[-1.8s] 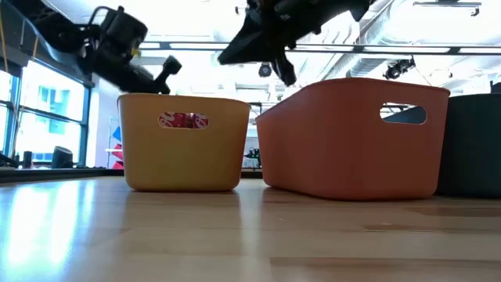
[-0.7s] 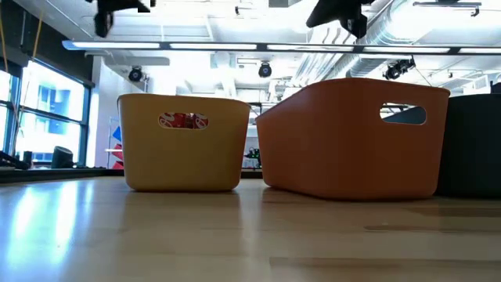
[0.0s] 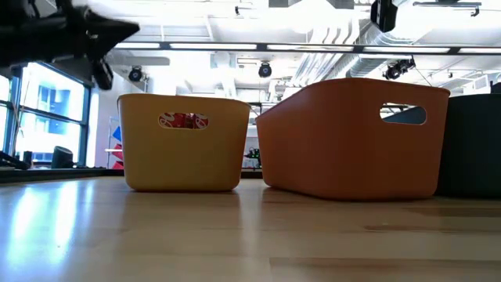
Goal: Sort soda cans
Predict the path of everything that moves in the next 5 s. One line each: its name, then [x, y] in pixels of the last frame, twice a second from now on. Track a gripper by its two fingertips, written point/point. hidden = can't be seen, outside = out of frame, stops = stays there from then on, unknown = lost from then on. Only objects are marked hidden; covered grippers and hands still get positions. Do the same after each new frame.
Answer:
orange plastic bin: [352, 139] [352, 139] [352, 139] [341, 141] [321, 143] [312, 145] stops
dark green plastic bin: [472, 146] [472, 146] [472, 146] [472, 146] [472, 146] [472, 146] [472, 146] [472, 146] [456, 147] [434, 148] [419, 150]
robot's left gripper: [141, 26]/[141, 26] [131, 21]/[131, 21] [133, 21]/[133, 21] [135, 24]/[135, 24] [135, 26]/[135, 26] [135, 26]/[135, 26] [136, 36]/[136, 36] stops
robot's right gripper: outside [339, 2]/[339, 2] [490, 13]/[490, 13] [469, 117]/[469, 117] [390, 135]/[390, 135] [364, 126]/[364, 126] outside outside outside outside outside

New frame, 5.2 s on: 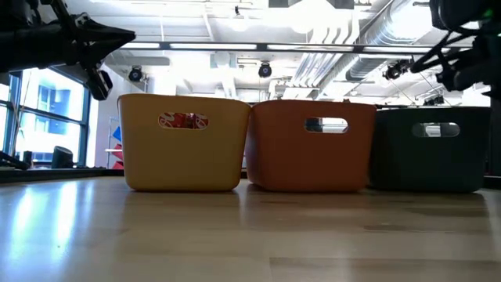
robot's left gripper: [136, 37]/[136, 37] [138, 38]/[138, 38] [138, 33]/[138, 33] [139, 61]/[139, 61] [139, 62]/[139, 62] [139, 63]/[139, 63] [139, 63]/[139, 63] [139, 63]/[139, 63] [138, 59]/[138, 59] [124, 27]/[124, 27] [124, 27]/[124, 27]
robot's right gripper: outside outside [374, 10]/[374, 10] outside [364, 17]/[364, 17] [374, 32]/[374, 32] [387, 48]/[387, 48] [395, 105]/[395, 105] [397, 94]/[397, 94] [402, 58]/[402, 58] [402, 62]/[402, 62]

